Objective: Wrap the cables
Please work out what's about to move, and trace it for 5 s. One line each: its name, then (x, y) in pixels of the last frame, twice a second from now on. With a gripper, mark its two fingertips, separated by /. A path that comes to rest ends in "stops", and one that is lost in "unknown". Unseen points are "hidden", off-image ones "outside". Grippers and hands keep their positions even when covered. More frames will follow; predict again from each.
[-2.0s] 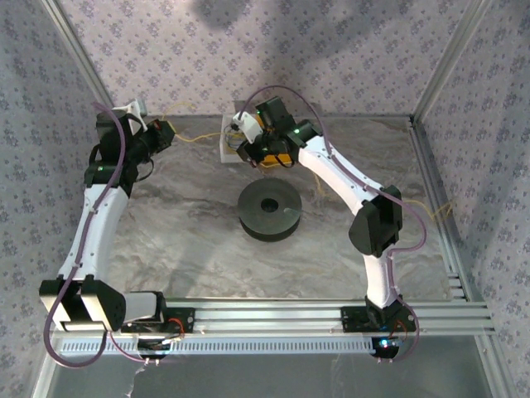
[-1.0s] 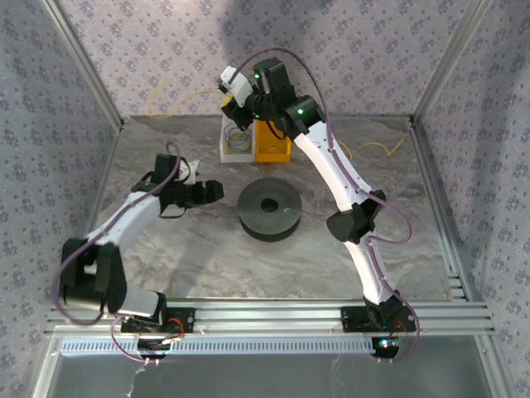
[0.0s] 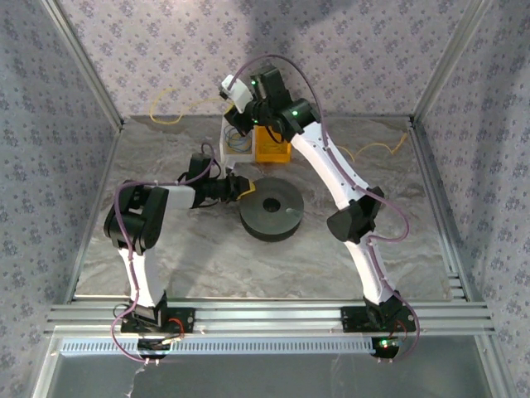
dark grey cable spool: (272, 209) (225, 189) (211, 193) (198, 197) (192, 199) (192, 199) (192, 199) (192, 199) (191, 200) (191, 203) (191, 206)
long yellow cable: (273, 124) (280, 119) (280, 121) (280, 123) (280, 124) (281, 124) (286, 125) (292, 140) (292, 148) stops
robot's left gripper: (252, 190)/(254, 188) (220, 167)/(220, 167) (196, 177)/(197, 176) (199, 173)/(201, 173) (201, 175)/(203, 175) (200, 175)/(205, 175) (200, 167)/(209, 167) (183, 152)/(197, 152) (141, 167)/(155, 163) (153, 176)/(165, 171) (171, 187)/(181, 182)
robot's right gripper: (227, 114)/(228, 113) (233, 111)/(234, 110) (234, 113)/(234, 112) (234, 116)/(235, 115) (235, 122)/(236, 121) (235, 122)/(236, 121) (239, 122)/(240, 121) (245, 132)/(246, 131) (242, 149)/(243, 148) (229, 144)/(230, 143) (229, 145)/(229, 144)

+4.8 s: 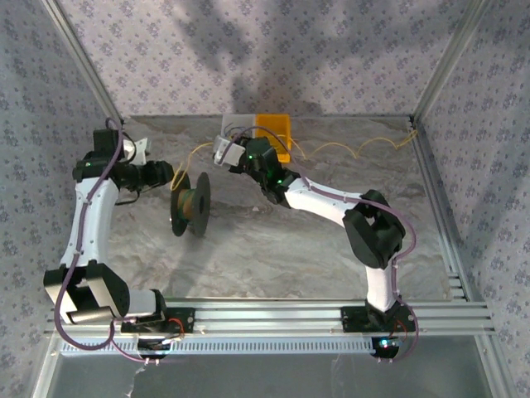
dark grey cable spool: (190, 204) (192, 208) (197, 208) (203, 206) (206, 205) (210, 204) (204, 204) (201, 204) stops
long yellow cable: (290, 146) (290, 147) (280, 143) (277, 137) (279, 135) (281, 133) (281, 133) (285, 131) (290, 126) (292, 129) (294, 140)
robot's left gripper: (162, 180)/(173, 176) (177, 196)/(187, 192) (184, 199)/(194, 195) (189, 198)/(195, 195) (193, 196)/(198, 194) (196, 194)/(200, 193) (192, 192)/(198, 191) (188, 192)/(195, 192) (188, 193)/(195, 193) (189, 193)/(191, 193) (186, 192)/(187, 192)
robot's right gripper: (229, 141)/(229, 140) (227, 146)/(227, 144) (218, 147)/(219, 146) (218, 136)/(219, 135) (226, 126)/(227, 125) (234, 120)/(235, 118) (239, 120)/(240, 119) (244, 119)/(245, 118) (261, 101)/(262, 100) (261, 97)/(263, 97) (261, 124)/(262, 123)

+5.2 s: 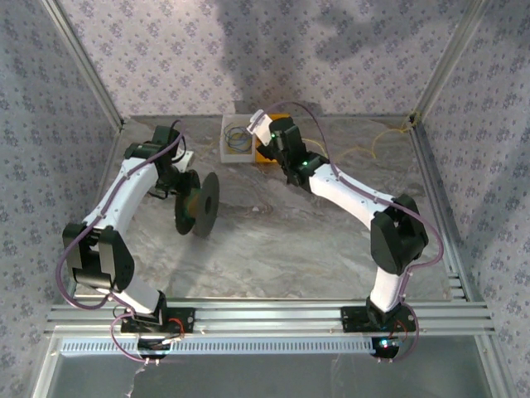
dark grey cable spool: (197, 204) (194, 206) (189, 207) (183, 209) (177, 211) (180, 211) (182, 211) stops
long yellow cable: (295, 144) (296, 145) (297, 144) (296, 146) (295, 147) (295, 146) (296, 146) (296, 147) (293, 143) (275, 112) (276, 120)
robot's left gripper: (185, 192)/(186, 192) (182, 193)/(183, 193) (166, 197)/(168, 197) (161, 199)/(162, 199) (165, 199)/(166, 199) (169, 198)/(170, 198) stops
robot's right gripper: (265, 131)/(270, 126) (252, 131)/(265, 116) (224, 134)/(235, 115) (239, 126)/(253, 107) (233, 127)/(239, 118) (236, 118)/(237, 118) (232, 121)/(238, 114) (236, 124)/(237, 122) (237, 122)/(237, 121) (229, 74)/(229, 73) (223, 105)/(223, 104)

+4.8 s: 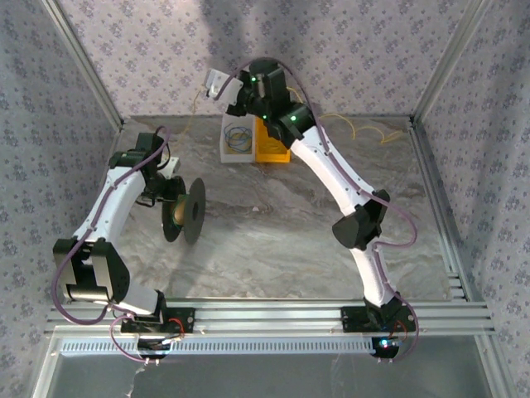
dark grey cable spool: (184, 210) (184, 210) (184, 210) (184, 209) (183, 209) (184, 208) (187, 198) (189, 189) (190, 183) stops
long yellow cable: (270, 112) (288, 136) (288, 133) (288, 141) (281, 143) (273, 143) (270, 139) (271, 133) stops
robot's right gripper: (220, 83)/(220, 82) (234, 120)/(234, 120) (238, 107)/(239, 107) (227, 128)/(227, 127) (217, 135)/(217, 135) (208, 133)/(208, 132) (204, 126)/(205, 126) (206, 121)/(207, 120) (209, 112)/(209, 111) (207, 117)/(207, 117) (208, 119)/(208, 119)

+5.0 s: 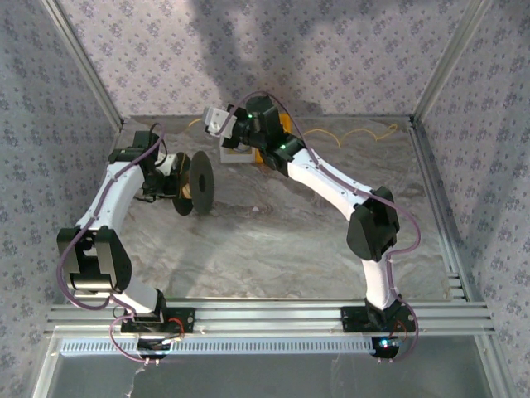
dark grey cable spool: (194, 183) (185, 176) (181, 158) (183, 146) (200, 144) (192, 97) (196, 102) (202, 116) (208, 130) (221, 133) (233, 137)
long yellow cable: (271, 131) (278, 142) (272, 129) (265, 128) (274, 98) (271, 110) (261, 120) (251, 129) (242, 137) (250, 132) (258, 128)
robot's left gripper: (174, 196)/(175, 196) (164, 186)/(166, 186) (159, 178)/(161, 178) (159, 169)/(161, 170) (174, 165)/(176, 166) (166, 115)/(167, 115) (167, 90)/(168, 90) (176, 116)/(178, 116) (192, 142)/(193, 142) (206, 172)/(207, 173) (207, 167)/(208, 168)
robot's right gripper: (209, 119)/(209, 118) (232, 112)/(242, 90) (289, 139)/(311, 102) (292, 161)/(312, 135) (305, 102)/(306, 101) (285, 133)/(285, 133) (260, 170)/(261, 170) (224, 195)/(225, 194) (230, 143)/(230, 142) (258, 109)/(259, 108) (266, 111)/(267, 110)

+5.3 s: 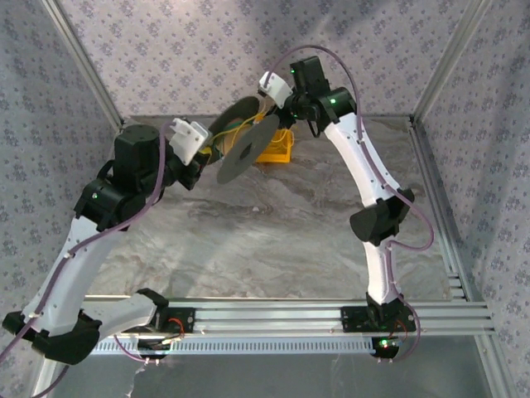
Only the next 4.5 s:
dark grey cable spool: (240, 138) (248, 113) (251, 108) (248, 107) (246, 105) (245, 104) (213, 86) (198, 92) (183, 98) (223, 138)
long yellow cable: (262, 125) (282, 101) (305, 98) (301, 101) (301, 103) (302, 105) (279, 114) (245, 131) (210, 148) (241, 152)
robot's left gripper: (207, 148)/(208, 149) (218, 118)/(219, 119) (216, 114)/(217, 115) (212, 114)/(214, 115) (211, 113)/(212, 114) (209, 113)/(211, 114) (186, 103)/(187, 103) (164, 102)/(165, 101) (164, 111)/(165, 111) (202, 126)/(204, 126)
robot's right gripper: (267, 116)/(275, 104) (315, 95)/(342, 81) (316, 101)/(345, 86) (309, 135)/(331, 120) (319, 136)/(337, 126) (329, 132)/(329, 132) (308, 150)/(308, 149) (278, 181)/(279, 180) (230, 201)/(231, 200) (234, 164)/(234, 163)

